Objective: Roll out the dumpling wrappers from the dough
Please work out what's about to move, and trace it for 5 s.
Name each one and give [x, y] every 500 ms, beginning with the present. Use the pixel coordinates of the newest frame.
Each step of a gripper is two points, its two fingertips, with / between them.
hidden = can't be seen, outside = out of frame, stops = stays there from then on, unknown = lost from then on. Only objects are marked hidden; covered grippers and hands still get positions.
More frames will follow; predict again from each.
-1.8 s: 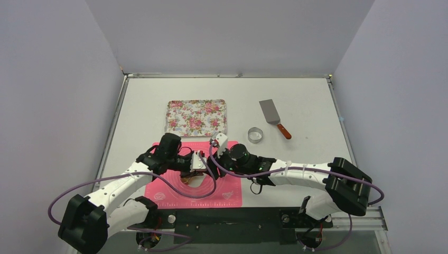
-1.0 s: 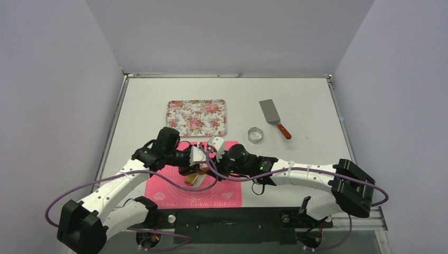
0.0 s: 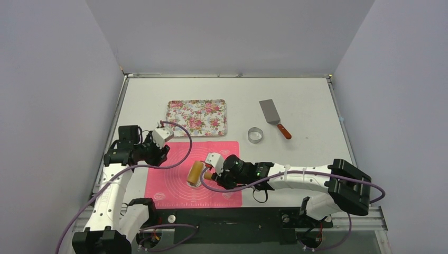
wooden dough roller: [206, 176] [211, 179] [207, 178] [213, 182] [211, 183] [207, 185] [210, 187] [205, 185] [204, 184] stops
right gripper: [212, 180]/[214, 175] [218, 182]/[220, 177] [211, 181]/[214, 176] [217, 186]/[219, 181] [214, 187]/[216, 182] [209, 188]/[211, 183] [213, 190]/[215, 185] [209, 189]/[211, 184] [208, 188]/[210, 183] stops

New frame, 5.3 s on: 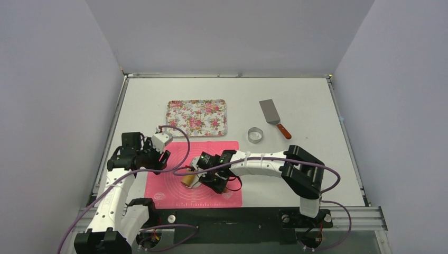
wooden dough roller: [200, 180] [202, 181] [203, 182] [204, 181] [205, 182] [207, 183] [205, 181] [204, 181] [208, 183] stops
right gripper: [205, 185]/[207, 180] [207, 186]/[209, 181] [208, 186]/[210, 181] [208, 185]/[210, 180] [210, 186]/[212, 181] [212, 187]/[214, 182] [209, 186]/[211, 181] [208, 185]/[210, 180] [212, 187]/[214, 182] stops

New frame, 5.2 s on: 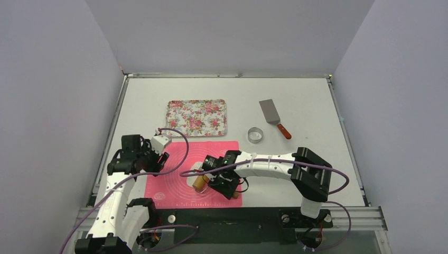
wooden dough roller: [211, 185] [202, 180] [207, 189] [203, 184] [203, 179] [202, 175] [200, 176] [213, 185] [206, 178] [200, 172] [198, 167]
left gripper: [169, 154]/[163, 167] [168, 155]/[162, 168] [168, 155]/[162, 168] [168, 155]/[162, 168] [168, 155]/[162, 168] [169, 154]/[162, 167] [169, 154]/[162, 167] [169, 154]/[162, 167] [172, 154]/[170, 165] [176, 155]/[178, 164] [185, 158]/[187, 167]
right gripper: [215, 189]/[217, 184] [206, 185]/[208, 180] [211, 194]/[213, 189] [208, 188]/[210, 183] [208, 183]/[210, 178] [206, 179]/[208, 174] [204, 180]/[206, 175] [217, 189]/[219, 184] [211, 183]/[214, 178] [207, 178]/[210, 173] [204, 174]/[208, 169]

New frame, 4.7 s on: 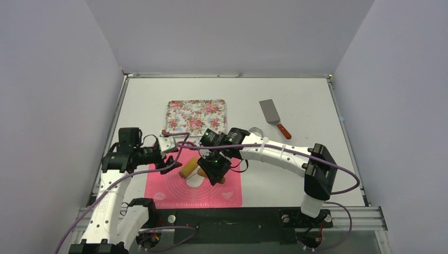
wooden dough roller: [200, 172] [197, 165] [194, 158] [194, 161] [193, 167] [193, 165] [194, 161] [194, 161] [194, 161] [197, 162] [203, 164]
left gripper: [178, 156]/[182, 165] [188, 159]/[189, 169] [197, 163]/[197, 173] [199, 162]/[199, 171] [201, 163]/[202, 169] [201, 157]/[204, 162] [201, 150]/[205, 154] [200, 148]/[205, 153] [200, 145]/[205, 151] [191, 144]/[192, 153] [178, 144]/[171, 157]
right gripper: [207, 178]/[210, 173] [203, 172]/[207, 167] [199, 166]/[203, 162] [200, 166]/[205, 162] [200, 161]/[207, 159] [206, 163]/[206, 148] [213, 169]/[203, 139] [211, 162]/[202, 135] [208, 156]/[201, 137] [205, 154]/[202, 143] [201, 154]/[205, 152]

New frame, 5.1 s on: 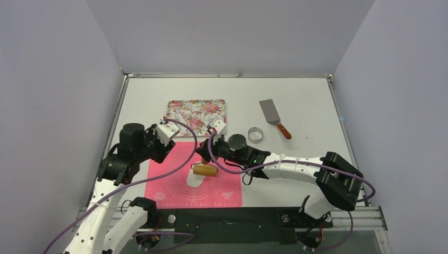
left gripper: [174, 144]/[165, 158] [166, 142]/[155, 161] [163, 140]/[153, 160] [161, 139]/[150, 159] stops
right gripper: [200, 154]/[206, 154] [195, 159]/[201, 159] [193, 161]/[199, 158] [191, 162]/[197, 158] [189, 162]/[196, 157] [191, 164]/[198, 159] [196, 163]/[202, 160] [197, 163]/[204, 161] [196, 164]/[202, 163] stops

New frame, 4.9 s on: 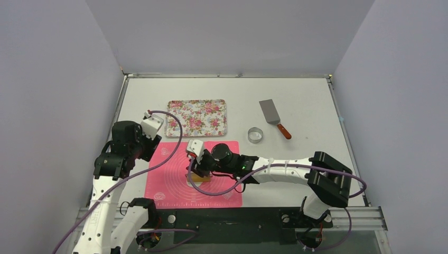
wooden dough roller: [200, 171] [193, 164] [196, 175] [195, 175] [195, 175] [194, 175] [196, 175] [198, 172] [200, 167] [198, 169] [195, 175]
right gripper: [195, 168]/[202, 167] [189, 161]/[195, 159] [190, 168]/[197, 165] [190, 168]/[196, 165] [189, 168]/[195, 164] [189, 170]/[195, 166] [193, 169]/[199, 166] [194, 164]/[201, 163] [196, 158]/[202, 158] [194, 160]/[200, 160] [190, 169]/[196, 166]

